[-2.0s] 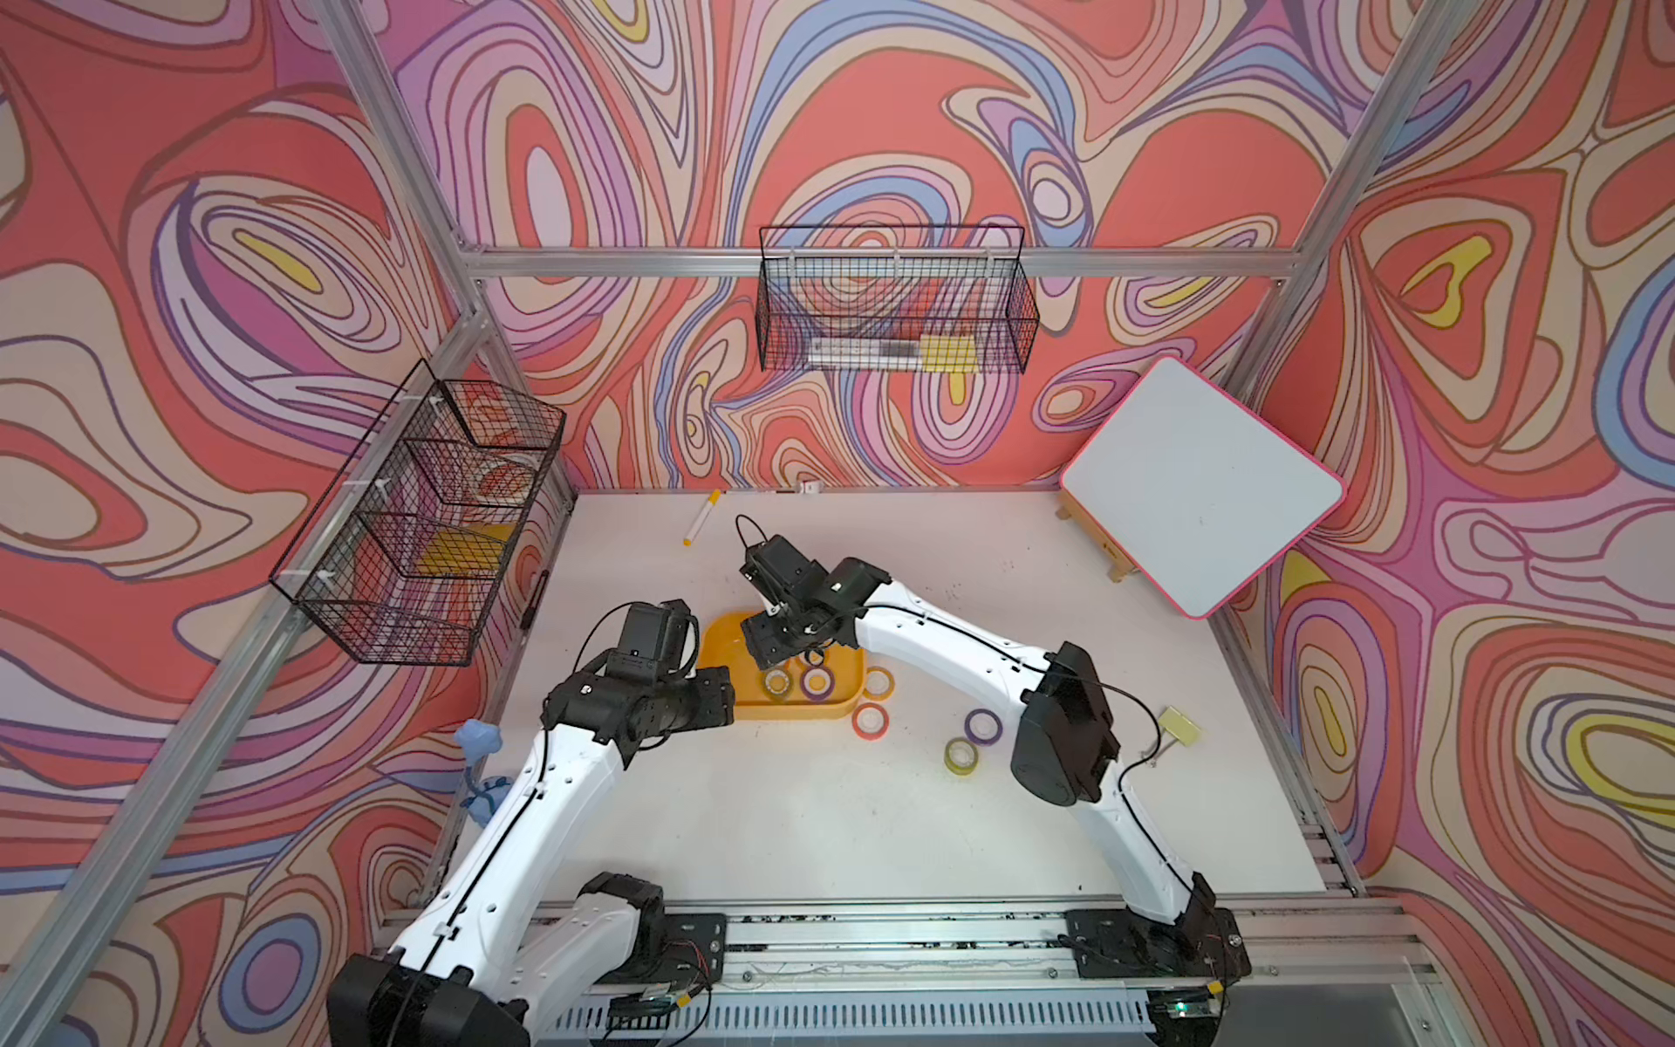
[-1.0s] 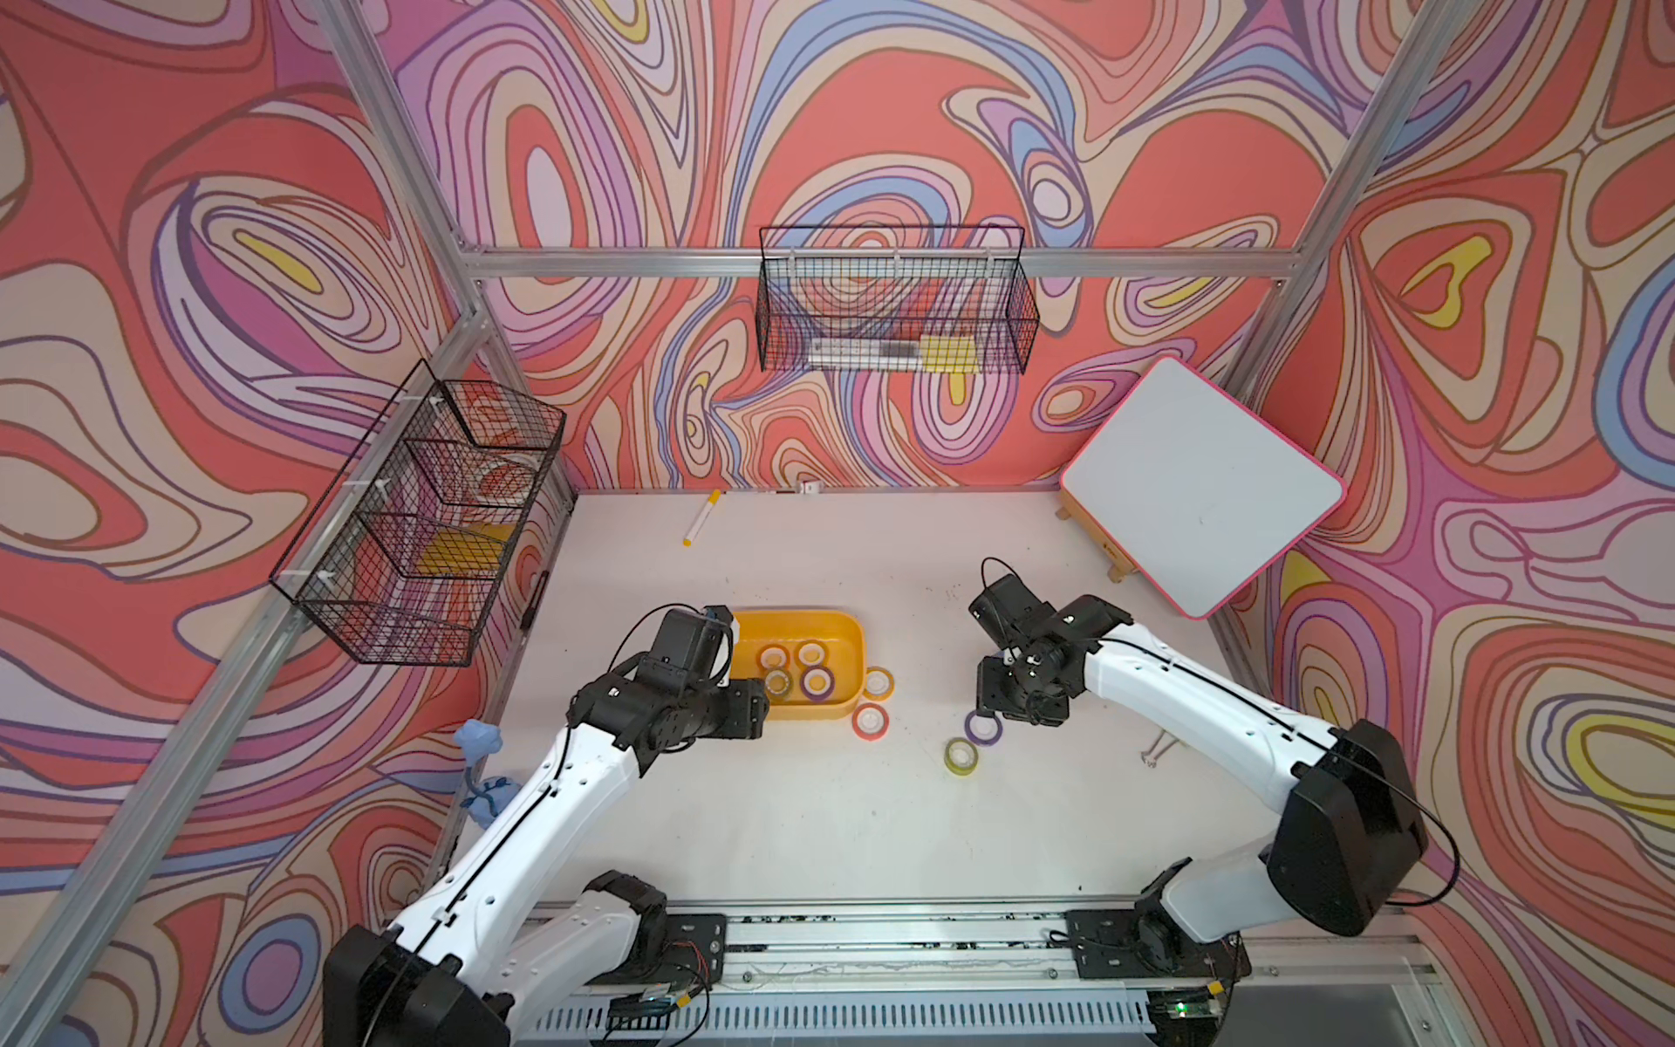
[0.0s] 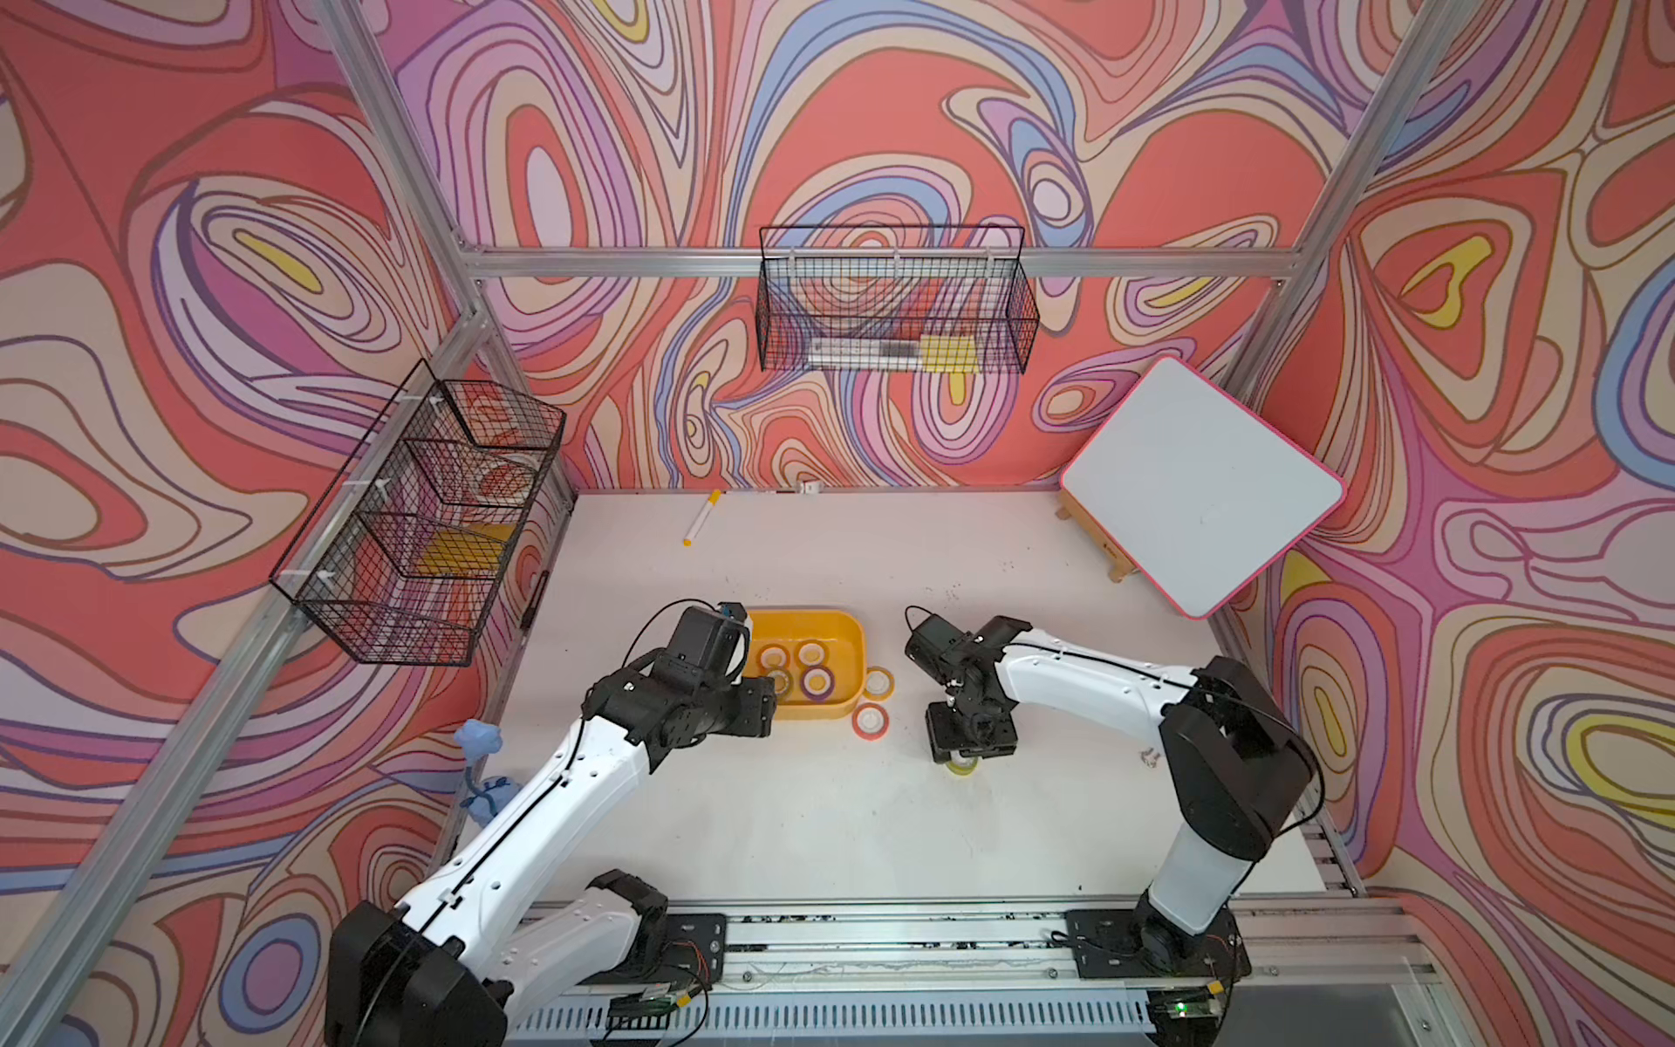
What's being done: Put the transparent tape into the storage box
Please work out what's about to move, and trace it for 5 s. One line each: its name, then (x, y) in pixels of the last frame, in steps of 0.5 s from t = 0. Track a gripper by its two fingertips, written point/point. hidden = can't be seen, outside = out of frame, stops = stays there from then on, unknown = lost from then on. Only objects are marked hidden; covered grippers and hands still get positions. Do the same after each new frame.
yellow-green tape roll: (960, 756) (960, 756) (960, 759) (951, 712) hidden hidden (817, 681) (817, 681) (817, 681) hidden (817, 681)
left gripper: (769, 730)/(772, 686) (767, 730)/(769, 686) (767, 730)/(769, 686) (762, 730)/(764, 683) (751, 733)/(754, 686) (747, 733)/(750, 684) (745, 733)/(749, 683) (757, 732)/(764, 684) (793, 731)/(803, 686) (824, 743)/(837, 696) (811, 733)/(824, 686)
right gripper: (940, 759)/(1000, 754) (940, 754)/(992, 751) (945, 754)/(984, 751) (935, 710)/(977, 709) (840, 639)/(882, 633) (805, 651)/(847, 644) (794, 659)/(849, 649) (830, 667)/(886, 659) (914, 682)/(972, 680) (968, 746)/(1030, 743) (958, 743)/(1018, 743)

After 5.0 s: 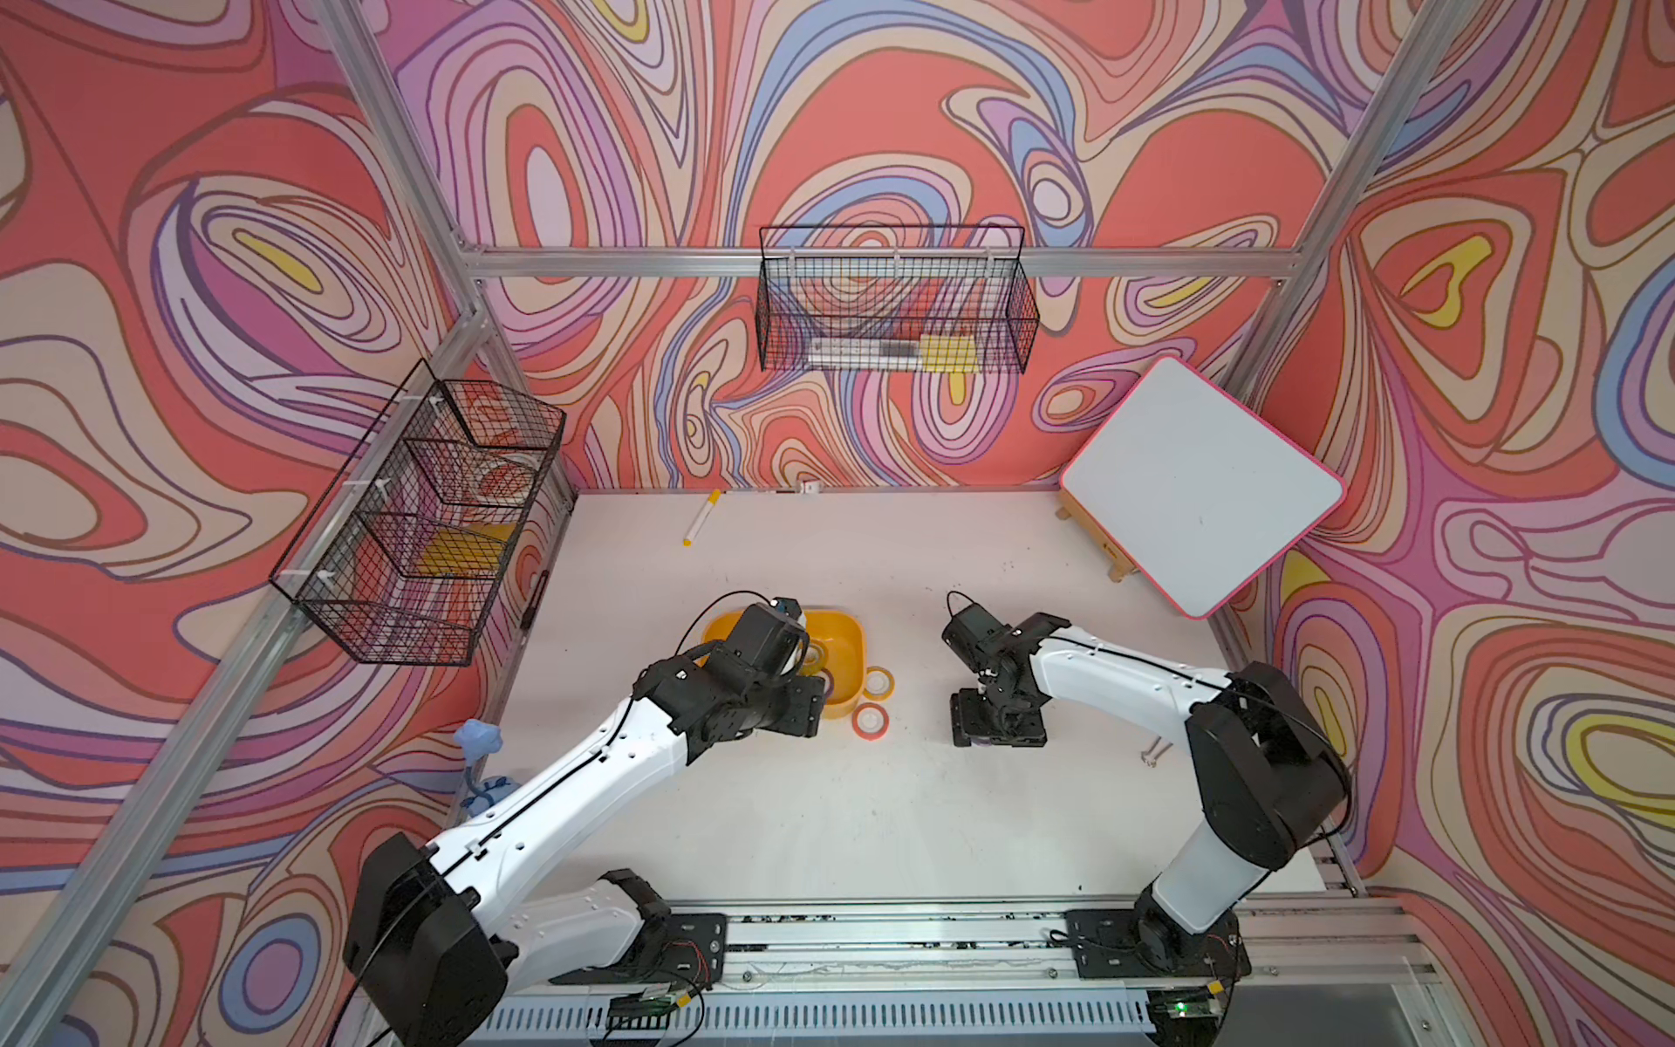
purple tape roll: hidden hidden (981, 728) (980, 726) (977, 723) hidden hidden hidden hidden (842, 699) (838, 699)
left gripper: (811, 733)/(824, 686) (808, 733)/(820, 686) (805, 733)/(816, 686) (803, 733)/(814, 686) (803, 733)/(814, 686) (807, 735)/(820, 688) (818, 720)/(828, 679) (824, 703)/(832, 672) (836, 692)/(839, 671) stops
right gripper: (958, 743)/(1018, 743) (960, 738)/(1014, 739) (962, 733)/(1010, 735) (962, 729)/(1005, 731) (961, 726)/(999, 726) (926, 731)/(957, 725) (886, 737)/(911, 742) (862, 723)/(882, 739) (845, 708)/(863, 729) stops

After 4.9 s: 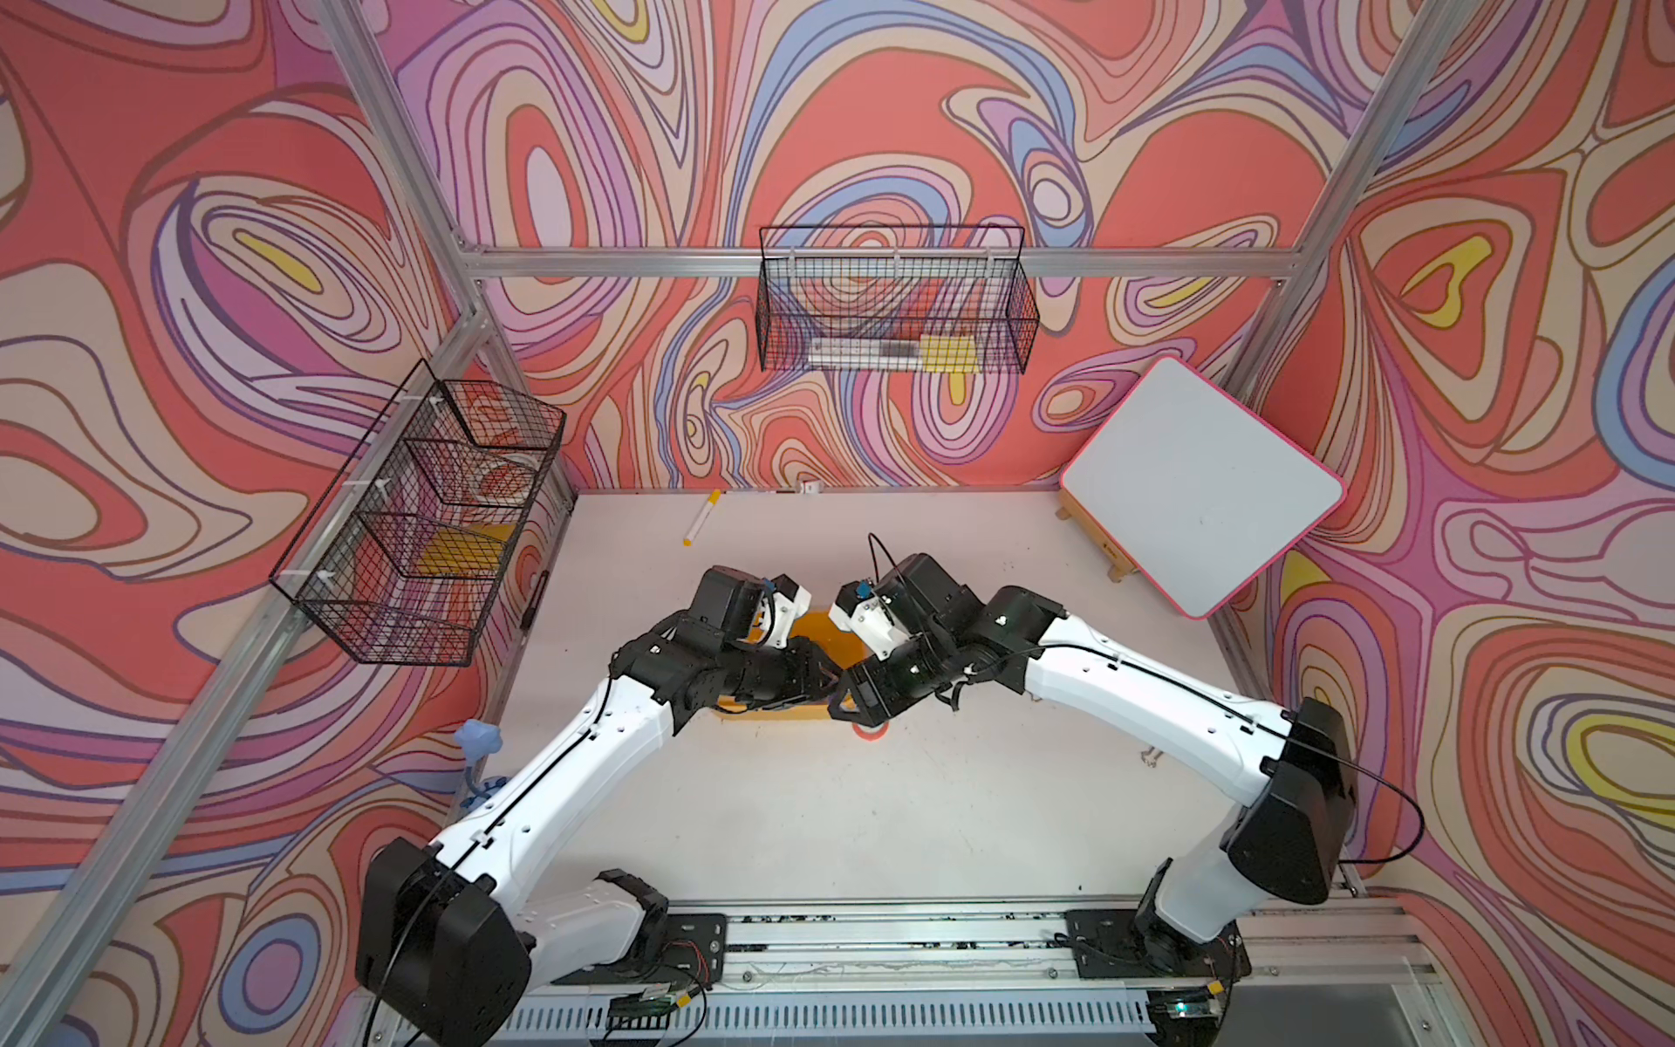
purple tape roll: (840, 699) (824, 699) (789, 671) (765, 648) (760, 645) (748, 650) (746, 658) (740, 664) stops
left gripper: (837, 691)/(837, 681) (822, 688)/(822, 675) (784, 664)/(786, 649) (760, 643)/(762, 630) (755, 642)/(757, 629) (745, 645)/(748, 632) (743, 653)/(746, 640) (739, 656)/(744, 631) (730, 636)/(735, 602) (732, 680)/(735, 641) (722, 692)/(723, 654)
right gripper: (835, 699)/(856, 725) (848, 709)/(877, 736) (898, 696)/(925, 721) (926, 687)/(952, 709) (931, 684)/(957, 703) (932, 683)/(958, 701) (932, 683)/(958, 701) (934, 683)/(960, 701) (940, 675)/(966, 694) (907, 686)/(926, 713) (897, 680)/(912, 708)

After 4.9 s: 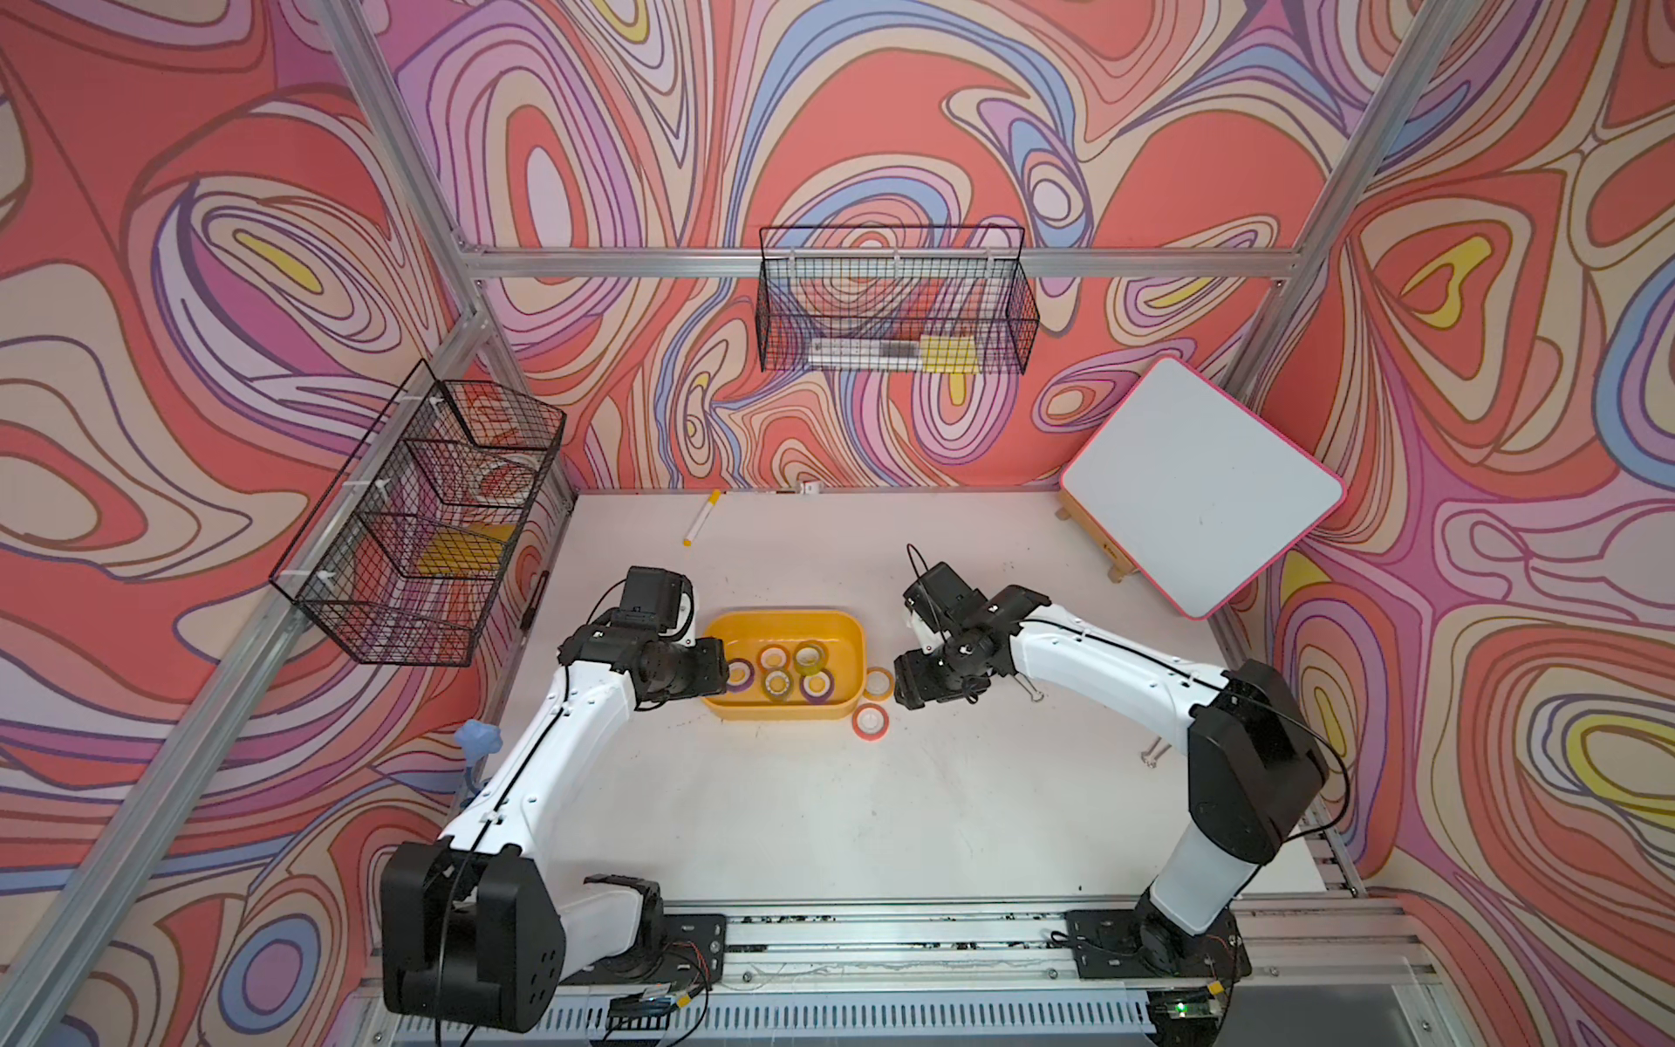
yellow-green tape roll: (817, 681) (817, 681) (817, 681) (814, 686) (803, 705) (791, 724) (780, 743) (773, 778) stops
purple tape roll: (735, 673) (735, 673) (735, 673) (733, 675) (736, 673) (740, 670) (743, 667) (756, 696) stops
yellow storage box: (783, 662) (783, 662) (783, 662) (780, 667) (774, 679) (768, 690) (762, 701) (764, 732) stops
left gripper: (725, 691)/(725, 652) (712, 696)/(717, 662) (708, 696)/(717, 672) (707, 696)/(717, 675) (701, 684)/(715, 662) (696, 672)/(714, 649) (691, 660)/(712, 636) (702, 673)/(725, 654) (715, 656)/(736, 626) (733, 652)/(741, 610) (733, 673)/(733, 631)
right gripper: (898, 681)/(913, 709) (892, 675)/(908, 704) (902, 668)/(918, 695) (908, 662)/(926, 686) (913, 661)/(932, 683) (917, 660)/(937, 681) (921, 660)/(942, 678) (923, 662)/(942, 682) (926, 655)/(946, 674) (882, 657)/(906, 673) (869, 681)/(924, 678)

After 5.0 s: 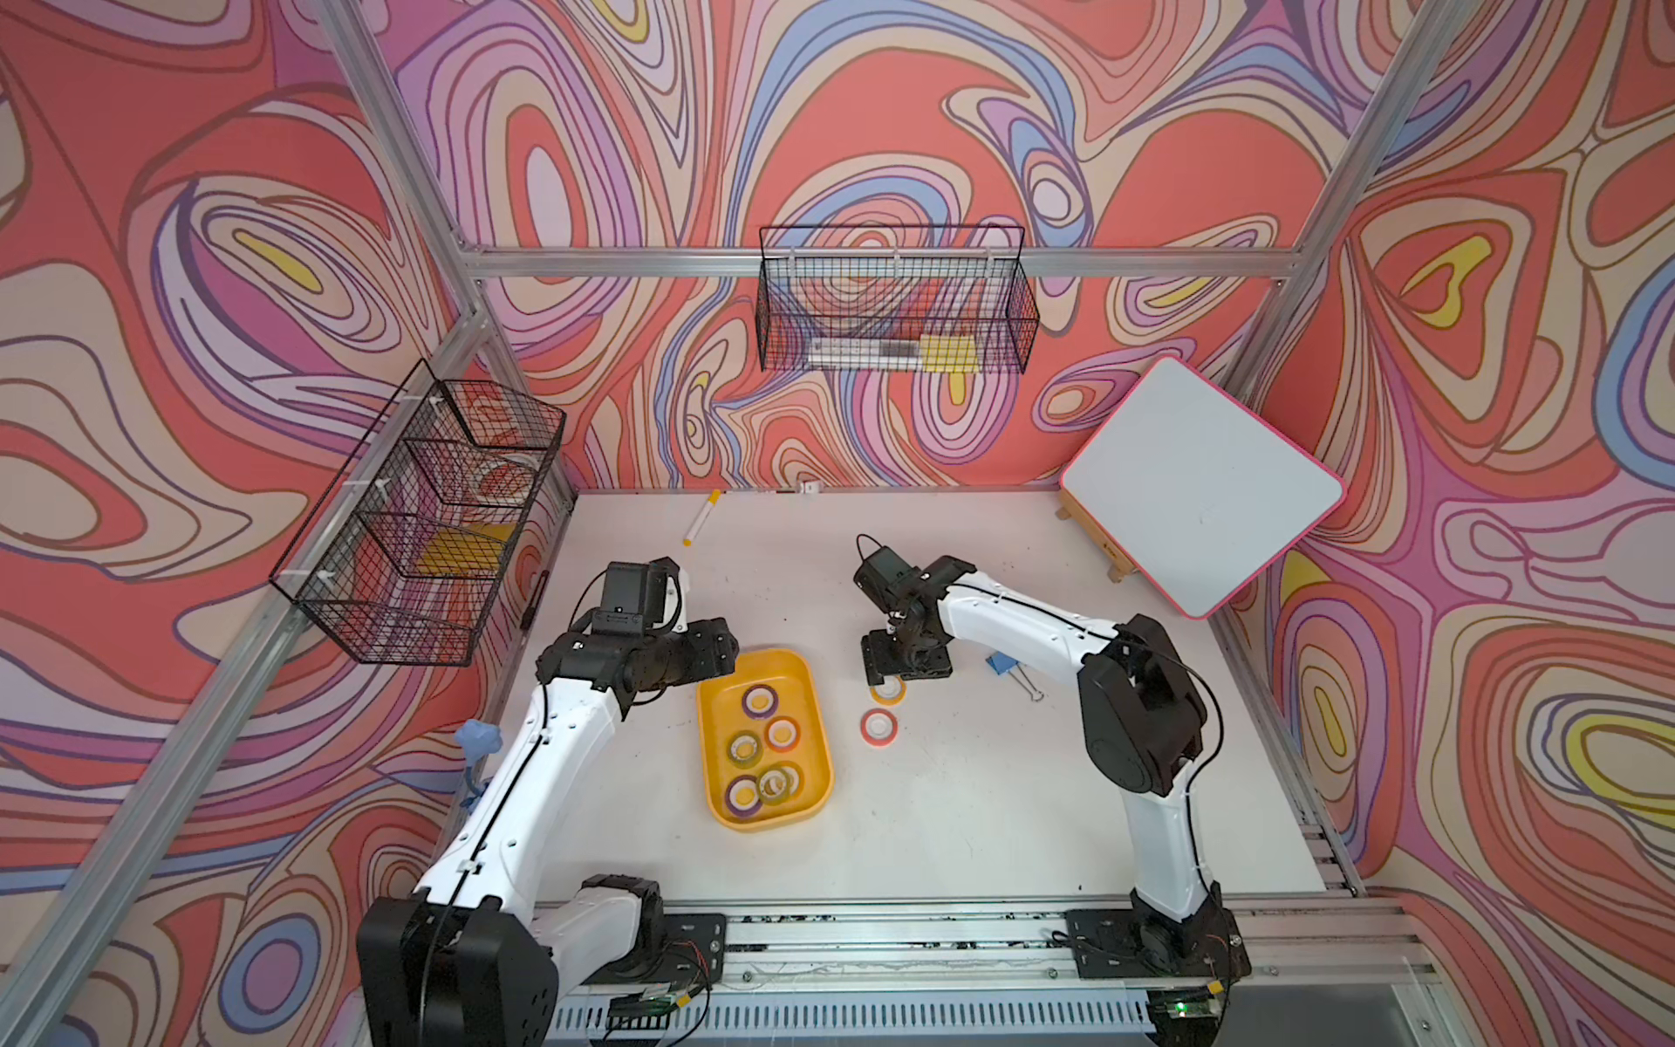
orange tape roll: (887, 686) (887, 686) (887, 686) (878, 678) (869, 671) (861, 665) hidden hidden (780, 712) stops
left gripper: (733, 673)/(733, 631) (728, 681)/(728, 639) (722, 691)/(722, 649) (717, 702)/(720, 665) (711, 713)/(717, 681) (707, 722)/(715, 695) stops
right gripper: (869, 681)/(924, 678) (858, 681)/(919, 678) (861, 688)/(913, 688) (853, 681)/(902, 680) (844, 673)/(891, 672) (823, 663)/(867, 660) (773, 680)/(815, 675) (757, 709)/(799, 702) (756, 715)/(810, 705) (769, 691)/(829, 682) (843, 696)/(908, 693)

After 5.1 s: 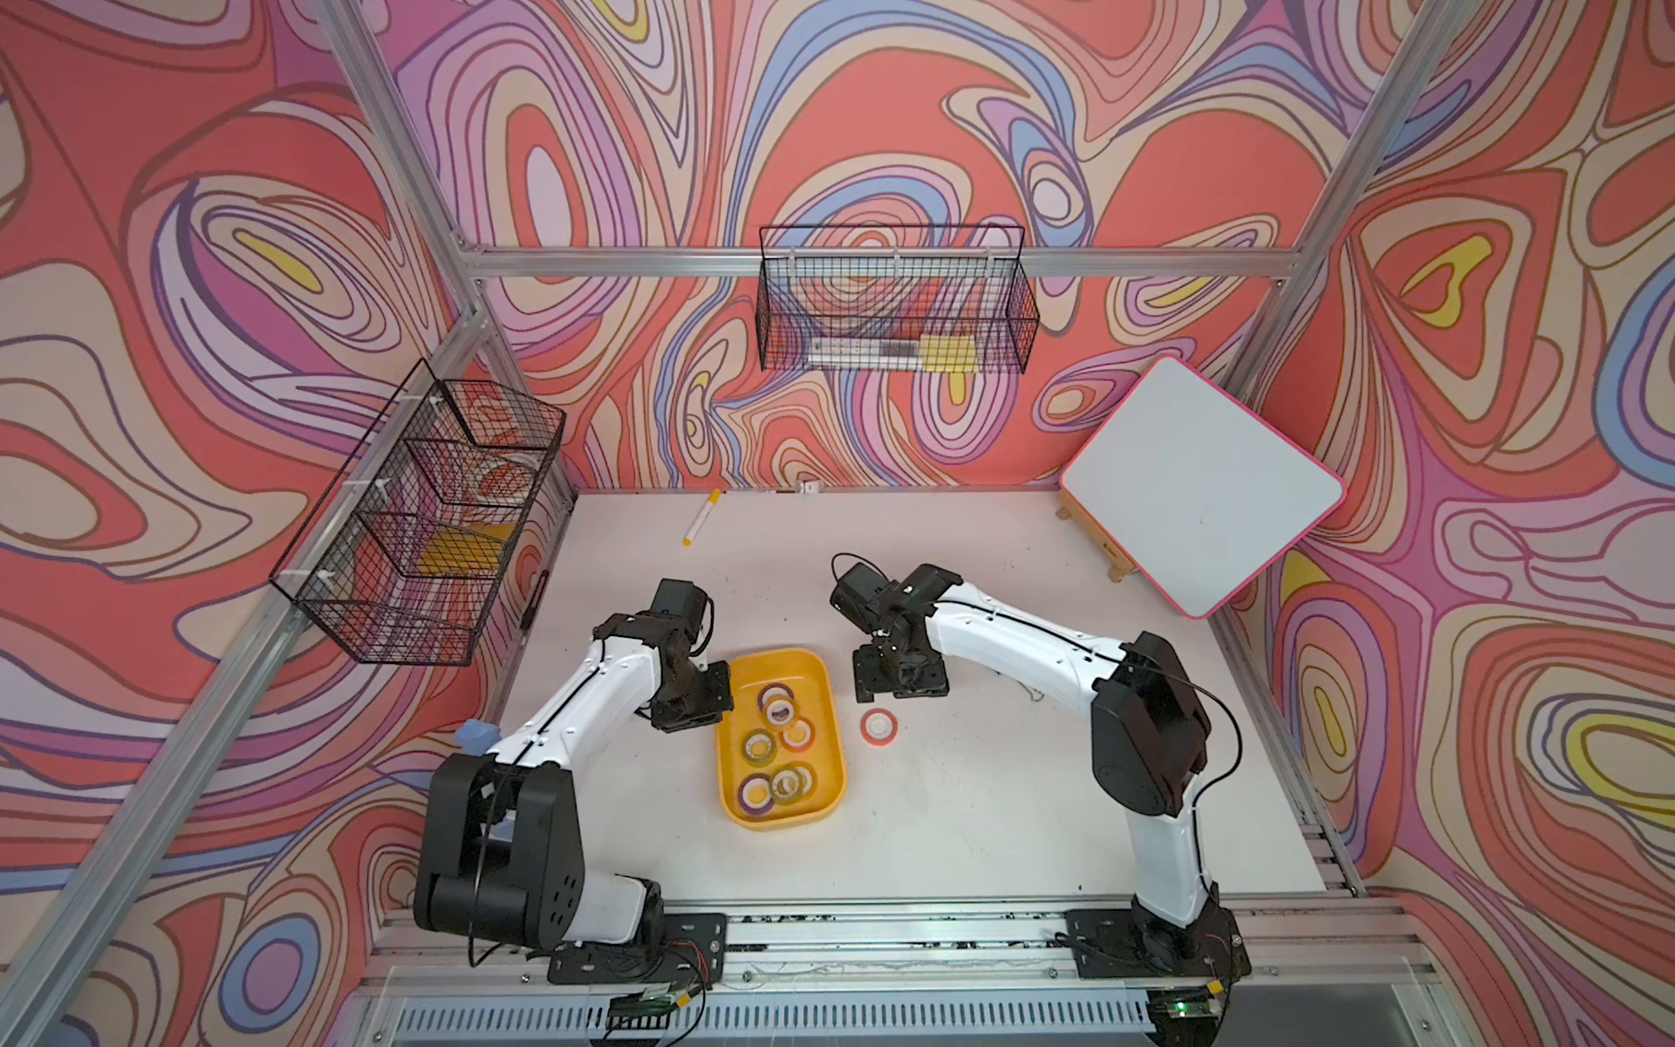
red tape roll: (879, 728) (879, 728) (879, 728) (879, 728) hidden hidden hidden hidden (793, 747) stops
left gripper: (715, 720)/(725, 696) (715, 720)/(725, 696) (715, 720)/(725, 696) (715, 720)/(725, 696) (715, 720)/(725, 696) (715, 720)/(725, 696) (715, 720)/(725, 696) (715, 720)/(725, 696) (715, 720)/(725, 695) (717, 718)/(728, 684) (726, 699)/(726, 654)
right gripper: (861, 699)/(926, 696) (851, 720)/(911, 717) (853, 723)/(907, 721) (855, 727)/(904, 724) (832, 725)/(879, 721) (802, 721)/(850, 716) (773, 718)/(820, 710) (768, 732)/(815, 724) (768, 745)/(818, 737) (776, 728)/(825, 710) (857, 671)/(859, 623)

